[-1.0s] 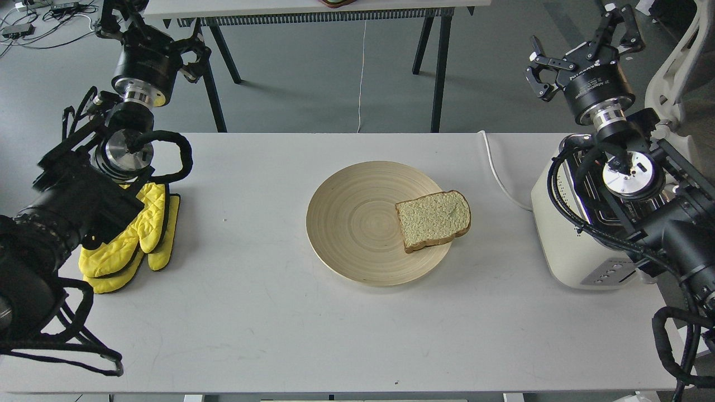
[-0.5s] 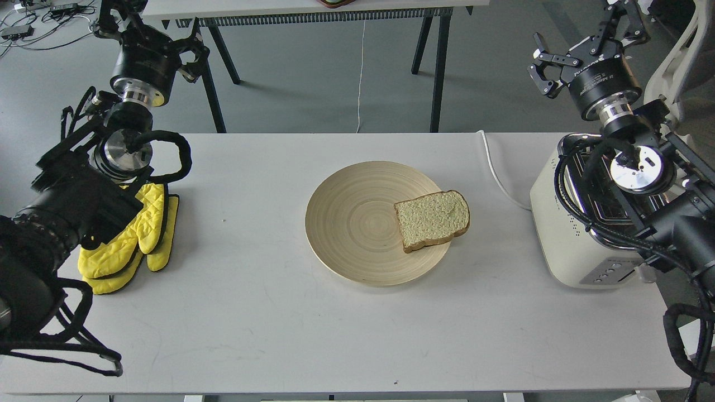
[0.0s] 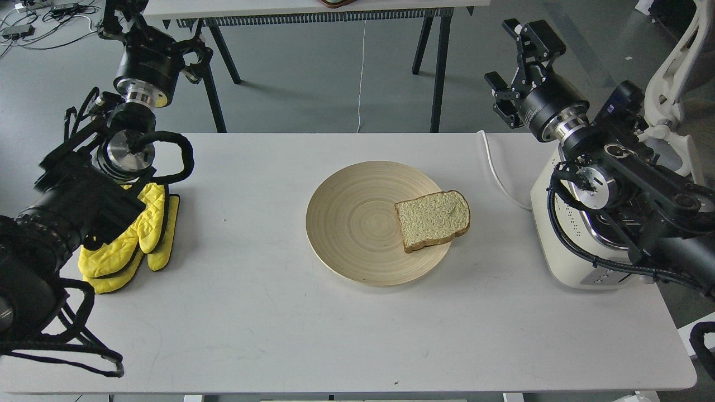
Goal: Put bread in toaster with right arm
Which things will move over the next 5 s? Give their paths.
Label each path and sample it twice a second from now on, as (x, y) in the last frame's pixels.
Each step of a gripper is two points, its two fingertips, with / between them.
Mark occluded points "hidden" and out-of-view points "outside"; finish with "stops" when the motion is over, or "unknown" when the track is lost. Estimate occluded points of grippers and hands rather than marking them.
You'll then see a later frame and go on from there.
slice of bread: (432, 220) (432, 220) (432, 220) (432, 220) (432, 220) (426, 220) (424, 217) (517, 168) (620, 114) (644, 141) (634, 167)
robot's right gripper: (510, 26)/(491, 74) (462, 110)/(487, 129) (462, 161)/(486, 173) (463, 185)/(488, 196) (451, 202)/(472, 210) (453, 208)/(463, 212) (454, 208)/(455, 208) (498, 122)/(499, 123) (664, 64)/(666, 65) (693, 122)/(695, 122) (667, 141)/(669, 141)

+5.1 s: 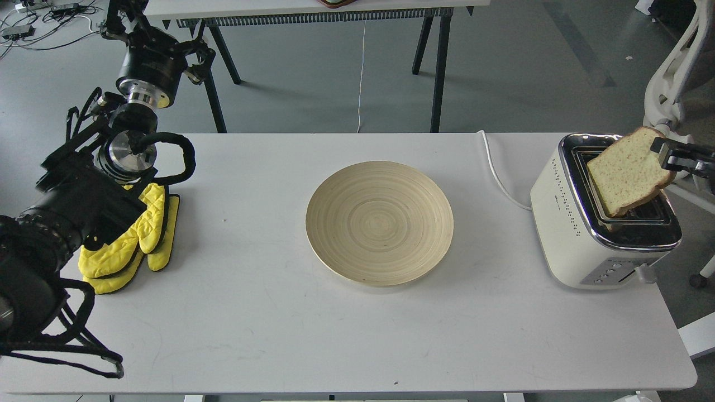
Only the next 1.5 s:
slice of bread: (631, 171) (628, 173) (614, 179) (601, 186)
robot's right gripper: (661, 146)/(664, 146) (639, 152)/(677, 156) (604, 86)/(645, 101) outside/(563, 27)

